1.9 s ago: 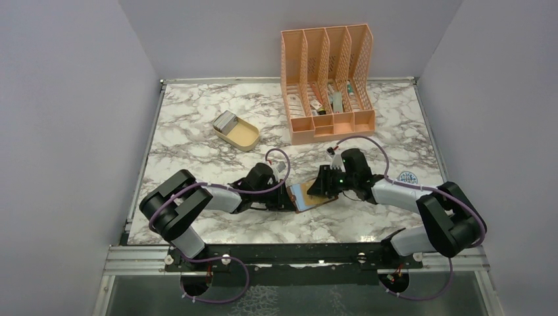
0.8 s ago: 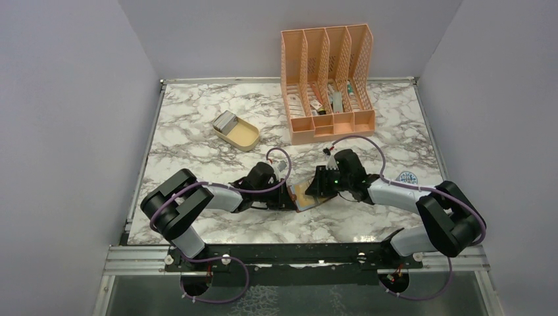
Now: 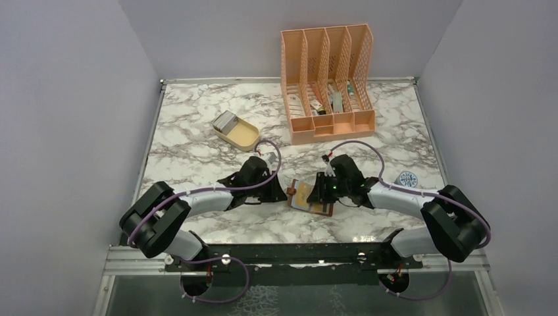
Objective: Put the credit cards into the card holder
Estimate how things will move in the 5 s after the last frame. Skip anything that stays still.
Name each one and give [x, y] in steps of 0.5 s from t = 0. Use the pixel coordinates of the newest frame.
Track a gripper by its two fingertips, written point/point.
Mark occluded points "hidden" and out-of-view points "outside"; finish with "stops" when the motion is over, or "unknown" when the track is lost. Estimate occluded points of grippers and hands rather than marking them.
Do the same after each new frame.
robot's left gripper: [284, 198]/[287, 198] [288, 196]/[293, 196] [290, 197]/[296, 197] [291, 198]/[297, 197] [291, 196]/[297, 196] [291, 196]/[297, 196] [291, 199]/[297, 199] [294, 199]/[299, 199] [298, 199]/[300, 199] stops

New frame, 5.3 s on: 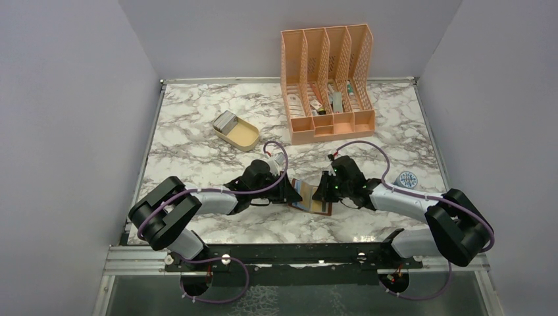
robot's left gripper: [300, 198]/[302, 198] [303, 197]/[303, 197] [306, 197]/[306, 197] [304, 197]/[308, 197] [298, 190]/[305, 191] [295, 192]/[303, 193] [294, 194]/[302, 194] [294, 195]/[302, 196] [298, 194]/[305, 194] [303, 191]/[310, 192] [307, 191]/[313, 191]

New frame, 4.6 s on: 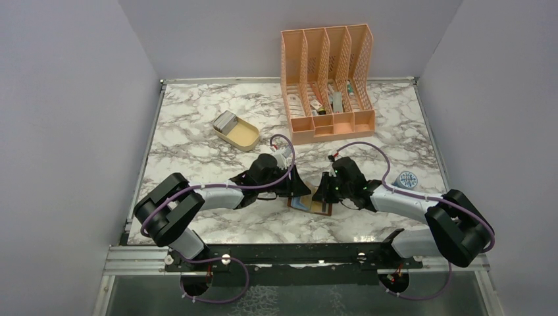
gold credit card: [308, 196] [311, 196] [316, 198] [320, 200] stops
robot's left gripper: [304, 191]/[311, 191] [308, 193]/[314, 193] [312, 193]/[318, 193] [316, 194]/[322, 195] [294, 171]/[303, 172] [236, 124]/[247, 126] [223, 120]/[234, 125] [219, 121]/[227, 126] [220, 119]/[226, 122] [225, 121]/[225, 121] [240, 115]/[240, 115]
robot's right gripper: [313, 198]/[315, 198] [313, 198]/[315, 198] [317, 194]/[319, 194] [329, 188]/[333, 189] [325, 188]/[330, 189] [318, 186]/[323, 186] stops

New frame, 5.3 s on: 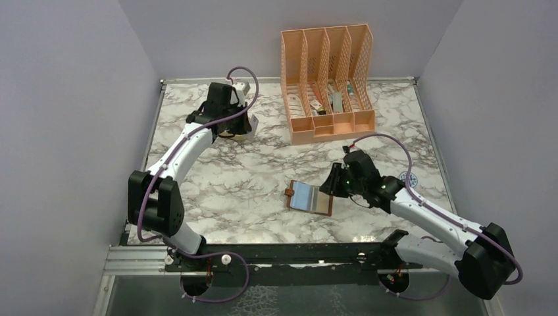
silver credit card: [251, 126] [275, 157] [295, 175] [303, 191] [303, 196] stops
robot's left gripper: [251, 128]/[251, 128] [272, 157]/[272, 157] [298, 177]/[298, 177] [301, 191]/[301, 191] [303, 196]/[303, 196] [303, 197]/[303, 197] [302, 198]/[302, 198] [304, 198]/[304, 198] [304, 197]/[304, 197] [306, 196]/[306, 196] [306, 199]/[310, 198]
robot's right gripper: [321, 188]/[326, 189] [327, 190]/[332, 191] [327, 194]/[332, 195] [328, 197]/[332, 197] stops

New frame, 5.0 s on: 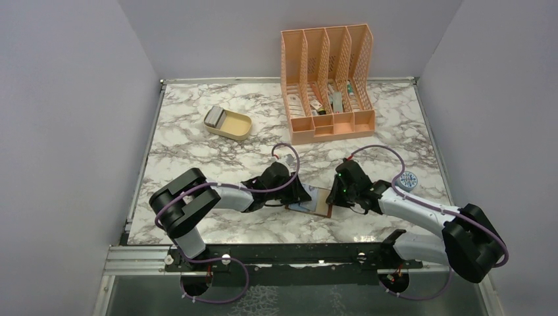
silver credit card: [307, 198] [307, 199] [309, 199] [316, 200] stops
robot's left gripper: [306, 199]/[310, 198] [303, 197]/[309, 196] [303, 197]/[309, 197] [309, 199]/[314, 199] [312, 201]/[317, 201] [312, 198]/[320, 199] [297, 172]/[307, 174] [244, 129]/[258, 132] [215, 110]/[228, 114] [209, 110]/[221, 115] [210, 113]/[220, 118]
robot's right gripper: [328, 200]/[331, 201] [329, 201]/[332, 201] [329, 203]/[332, 203] [328, 202]/[330, 203] [328, 202]/[330, 202] [329, 197]/[334, 198] [328, 193]/[335, 194] [325, 189]/[331, 189] stops

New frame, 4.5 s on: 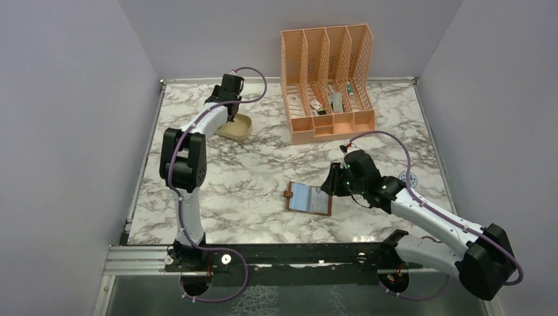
robot's left gripper: [209, 110]/[221, 115] [210, 113]/[220, 118] [211, 111]/[217, 114] [212, 112]/[217, 115] [211, 113]/[219, 117] [211, 114]/[216, 116] [211, 114]/[215, 116] [212, 114]/[215, 115] [212, 114]/[214, 115] [216, 116]/[216, 116] [222, 113]/[222, 113]

